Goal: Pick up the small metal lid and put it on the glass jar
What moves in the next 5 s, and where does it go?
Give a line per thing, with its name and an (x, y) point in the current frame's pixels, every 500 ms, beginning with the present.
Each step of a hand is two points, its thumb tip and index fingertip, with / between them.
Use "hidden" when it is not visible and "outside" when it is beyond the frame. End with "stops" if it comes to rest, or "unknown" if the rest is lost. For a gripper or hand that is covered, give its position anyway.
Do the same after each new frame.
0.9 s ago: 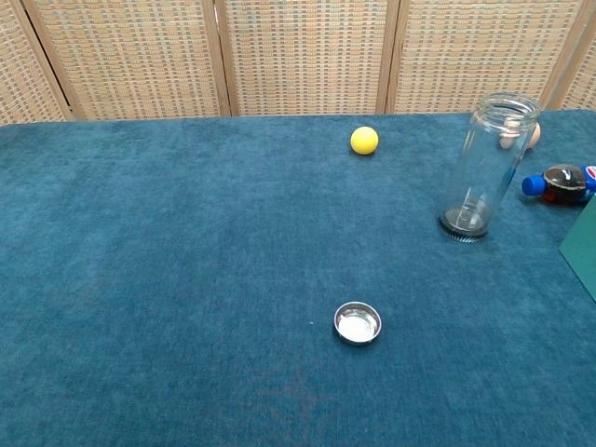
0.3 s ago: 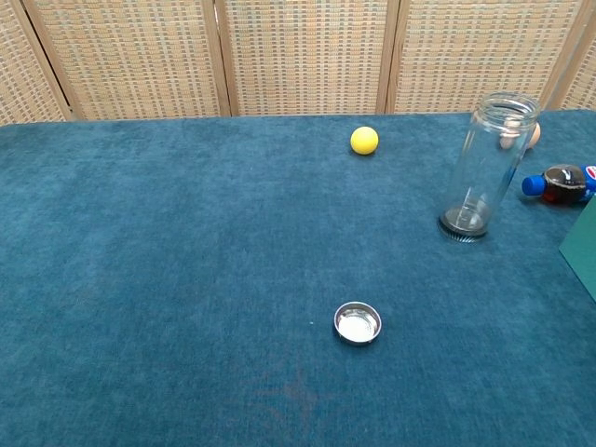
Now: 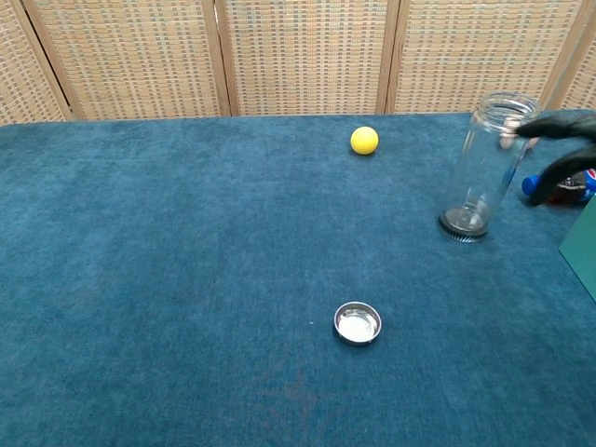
small metal lid: (358, 323) (358, 323) (357, 323) (356, 322) (358, 323) (357, 318) (360, 207) (444, 56) (507, 74) (513, 87) (512, 96)
robot hand: (582, 244)/(531, 204) (467, 292)/(430, 253) (377, 328)/(353, 297) (357, 333)/(341, 312) (358, 326)/(352, 315) (354, 316)/(356, 310) (363, 198)/(361, 193) (443, 37)/(445, 32) (505, 57)/(508, 53) (514, 70)/(517, 66) (512, 82)/(512, 66)

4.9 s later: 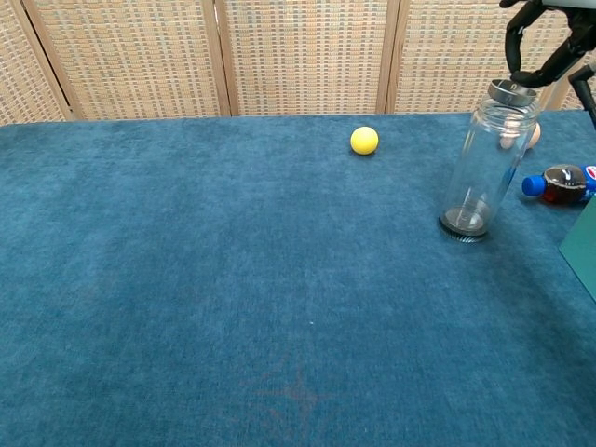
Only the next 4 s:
small metal lid: (512, 93) (508, 113) stops
robot hand: (511, 77)/(515, 74) (521, 109)/(489, 20) (530, 94)/(497, 50) (535, 91)/(501, 77) (529, 107)/(498, 97) (522, 116)/(493, 107) (526, 99)/(495, 90) (536, 69)/(501, 58) outside

